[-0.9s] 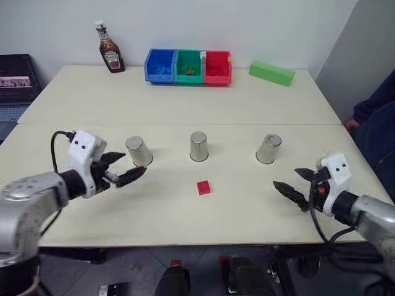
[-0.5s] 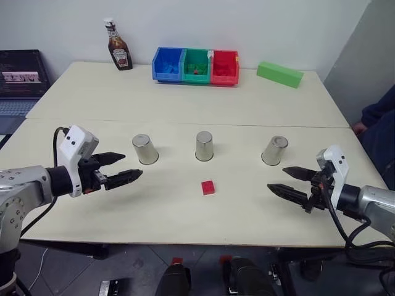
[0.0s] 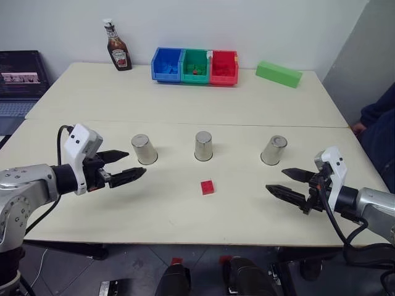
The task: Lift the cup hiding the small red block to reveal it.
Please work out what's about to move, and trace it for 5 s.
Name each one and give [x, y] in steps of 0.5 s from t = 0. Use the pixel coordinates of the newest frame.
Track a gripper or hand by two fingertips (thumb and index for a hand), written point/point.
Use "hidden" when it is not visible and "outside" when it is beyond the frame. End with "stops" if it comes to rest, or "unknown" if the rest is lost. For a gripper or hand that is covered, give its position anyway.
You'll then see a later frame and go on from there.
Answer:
metal cup: [204, 146] [204, 146] [205, 163] [207, 180] [228, 141] hidden [264, 152] [264, 152] [262, 151] [265, 150] [281, 150]
metal cup: [273, 150] [273, 150] [273, 150] [273, 150] [237, 154] [207, 149] [201, 148] stops
small red block: [207, 187] [207, 187] hidden hidden hidden hidden hidden hidden hidden hidden [259, 155]
left gripper: [147, 170]/[130, 154] [149, 169]/[132, 154] [148, 169]/[131, 153] [147, 168]/[131, 152] [147, 168]/[130, 152] [146, 167]/[130, 151] [146, 166]/[130, 150] [183, 171]/[170, 147] [199, 178]/[186, 152] [197, 176]/[184, 151] [198, 181]/[186, 157]
right gripper: [265, 186]/[281, 171] [266, 186]/[281, 172] [266, 186]/[281, 171] [266, 186]/[281, 171] [265, 187]/[280, 172] [263, 187]/[279, 172] [265, 186]/[280, 171] [264, 172]/[285, 163] [249, 154]/[271, 148] [253, 150]/[273, 147] [267, 151]/[289, 148]
hand on the left: [352, 129]/[355, 135] [295, 102]/[293, 109] [256, 142]/[244, 147] [218, 183]/[196, 186] [236, 141]/[217, 145] [267, 144]/[250, 146] [289, 129]/[270, 120] outside [354, 131]/[354, 136] [351, 129]/[352, 134] [349, 128]/[351, 133]
hand on the right: outside outside outside [287, 131]/[267, 135] [240, 144]/[226, 153] [211, 142]/[196, 150] [302, 54]/[288, 39] outside outside outside outside

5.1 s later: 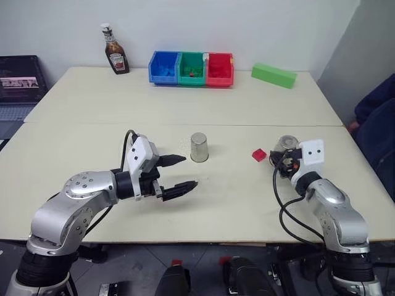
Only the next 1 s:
metal cup: [284, 150] [277, 162] [277, 162]
left gripper: [198, 183]/[186, 158] [200, 183]/[188, 158] [189, 184]/[178, 160]
right gripper: [270, 152]/[292, 148] [263, 162]/[286, 158] [279, 171]/[302, 161]

